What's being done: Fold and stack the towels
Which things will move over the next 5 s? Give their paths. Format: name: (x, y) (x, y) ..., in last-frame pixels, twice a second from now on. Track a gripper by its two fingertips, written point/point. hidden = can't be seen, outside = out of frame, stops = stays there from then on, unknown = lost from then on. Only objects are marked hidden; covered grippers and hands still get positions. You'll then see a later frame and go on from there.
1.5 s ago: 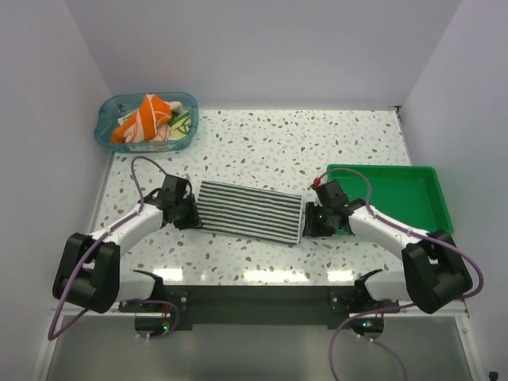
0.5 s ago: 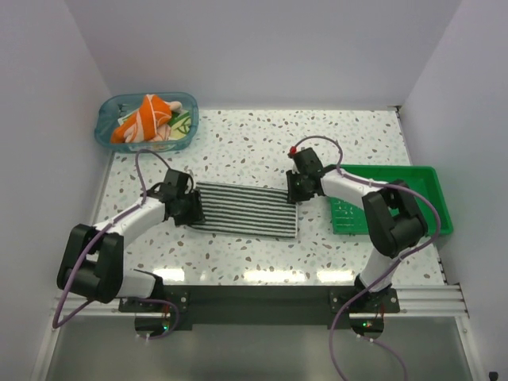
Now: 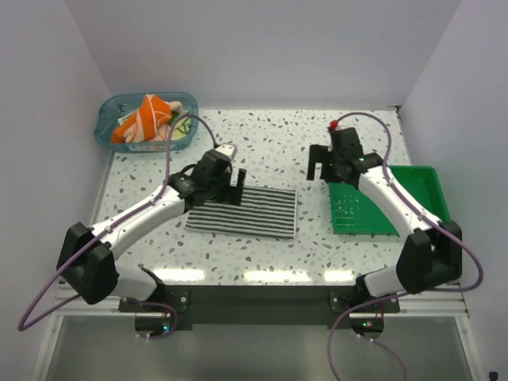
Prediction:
black and white striped towel: (243, 210) (242, 210) (242, 210) (242, 210) (232, 206) (226, 205) (227, 205) (228, 206) (233, 206) (269, 205) (324, 199)
robot's left gripper: (214, 191)/(240, 197) (278, 220)/(294, 233) (285, 229)/(297, 241) (287, 230)/(290, 233) (271, 223)/(271, 223) (270, 215)/(270, 215) (270, 215)/(270, 215) (273, 218)/(273, 218) (262, 210)/(286, 219) (201, 182)/(229, 184) (179, 196)/(207, 199)
robot's right gripper: (308, 176)/(334, 178) (339, 199)/(367, 206) (338, 204)/(366, 212) (334, 205)/(361, 212) (315, 195)/(338, 205) (282, 191)/(302, 203) (263, 196)/(280, 209) (261, 200)/(269, 208) (271, 208)/(271, 208) (306, 191)/(306, 191) (372, 183)/(373, 183)

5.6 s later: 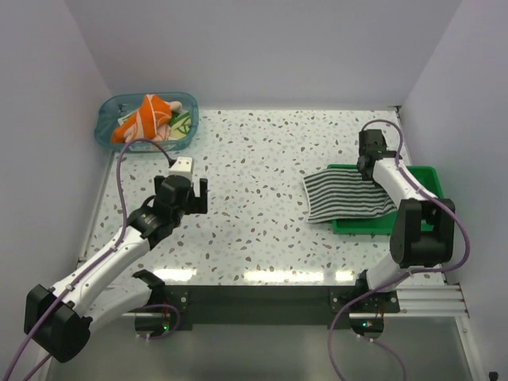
black and white striped towel: (350, 195) (375, 199) (379, 200) (381, 201) stops
orange Doraemon towel: (146, 121) (146, 121) (146, 121) (146, 121) (146, 121) (146, 121) (146, 121) (146, 120) (147, 114) (146, 89) (218, 125)
robot's left gripper: (175, 195)/(203, 197) (174, 196)/(203, 198) (174, 197)/(203, 199) (175, 198)/(203, 200) (175, 198)/(203, 201) (176, 197)/(204, 199) (167, 143)/(195, 138) (130, 122)/(152, 113) (142, 121)/(142, 121) (133, 54)/(133, 54) (198, 72)/(198, 72)
robot's right gripper: (398, 183)/(398, 183) (406, 186)/(407, 186) (405, 189)/(405, 189) (413, 192)/(413, 192) (413, 190)/(426, 185) (407, 171)/(434, 174) (328, 163)/(357, 165) (310, 178)/(336, 176) (308, 180)/(334, 179) (308, 175)/(333, 173) (311, 174)/(337, 169)

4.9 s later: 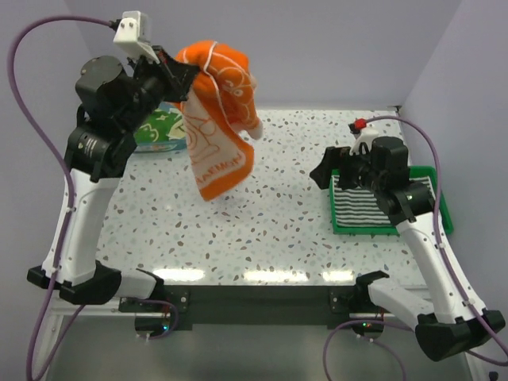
orange Doraemon towel: (217, 113) (225, 204) (225, 207) (225, 208) (225, 208) (236, 199) (250, 187) stops
robot's left gripper: (196, 66)/(196, 66) (220, 146)/(229, 146) (211, 163)/(234, 166) (213, 209)/(235, 213) (216, 216)/(235, 219) (218, 215)/(234, 216) (220, 211)/(242, 216) (235, 230)/(247, 237) (234, 231)/(245, 238) (236, 230)/(236, 230) (216, 203)/(217, 203)
robot's right gripper: (311, 173)/(337, 169) (309, 183)/(334, 179) (286, 210)/(307, 205) (261, 197)/(275, 195) (257, 192)/(262, 192) (281, 161)/(281, 161) (286, 169)/(305, 166) (291, 200)/(312, 199) (291, 204)/(312, 204) (288, 205)/(308, 205) (254, 221)/(266, 218)

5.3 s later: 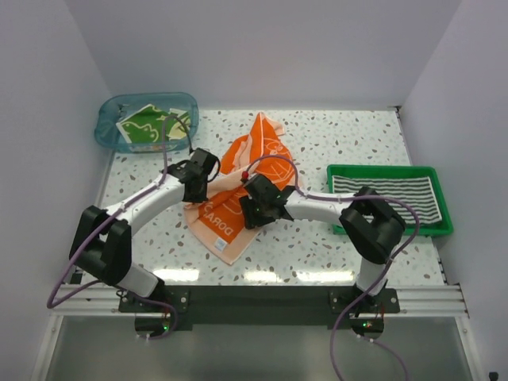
orange Doraemon towel: (245, 190) (256, 194) (259, 195) (260, 195) (261, 183) (262, 166) (261, 147) (252, 124) (252, 158) (258, 178) (268, 165)
robot's left gripper: (195, 199)/(196, 199) (205, 222)/(205, 222) (213, 229)/(213, 229) (212, 234)/(212, 234) (212, 235)/(212, 234) (215, 220)/(215, 220) (209, 80)/(209, 79) (146, 85)/(146, 85) (160, 48)/(160, 48) (215, 83)/(215, 83) (217, 103)/(218, 103)
robot's right gripper: (247, 226)/(257, 222) (295, 211)/(308, 209) (297, 231)/(315, 231) (300, 246)/(313, 248) (301, 251)/(306, 252) (300, 231)/(300, 231) (320, 100)/(320, 100) (367, 89)/(367, 89) (364, 61)/(364, 61) (311, 70)/(311, 70) (309, 93)/(309, 93)

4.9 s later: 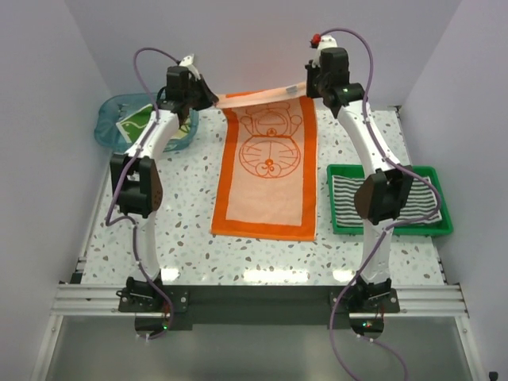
orange Doraemon towel: (268, 167) (268, 175) (267, 189) (266, 198) (266, 199) (267, 205) (267, 205) (266, 206) (265, 208) (264, 210) (262, 213)
robot's left gripper: (218, 99)/(218, 99) (220, 145)/(220, 145) (218, 205)/(218, 205) (217, 226)/(217, 226) (215, 203)/(215, 202) (220, 239)/(220, 238) (219, 238)/(220, 238) (218, 226)/(218, 226) (217, 244)/(217, 244) (219, 224)/(219, 224) (216, 253)/(217, 253)
robot's right gripper: (309, 86)/(309, 86) (318, 142)/(318, 142) (317, 212)/(317, 212) (312, 231)/(312, 231) (319, 214)/(319, 214) (320, 241)/(320, 241) (319, 243)/(319, 243) (321, 233)/(321, 233) (319, 244)/(319, 244) stops

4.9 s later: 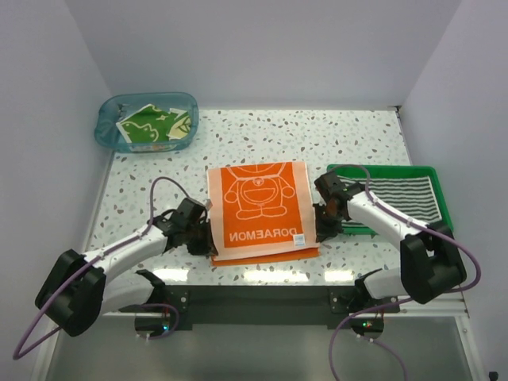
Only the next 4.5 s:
orange Doraemon towel: (262, 213) (263, 213) (264, 208) (265, 203) (265, 202) (264, 206) (264, 206) (264, 206) (260, 214) (259, 216)
robot's left gripper: (216, 253)/(216, 253) (217, 253)/(217, 253) (217, 249)/(217, 248) (216, 230)/(216, 230) (213, 230)/(213, 230) (213, 240)/(214, 240) (198, 236)/(214, 233) (218, 234)/(222, 233) (212, 257)/(216, 256) (209, 191)/(219, 188)
robot's right gripper: (319, 240)/(319, 240) (319, 246)/(319, 246) (318, 248)/(318, 248) (316, 243)/(316, 243) (318, 235)/(318, 235) (315, 245)/(316, 245) (317, 235)/(327, 236) (312, 242)/(316, 243) (309, 257)/(314, 257) (298, 195)/(305, 194)

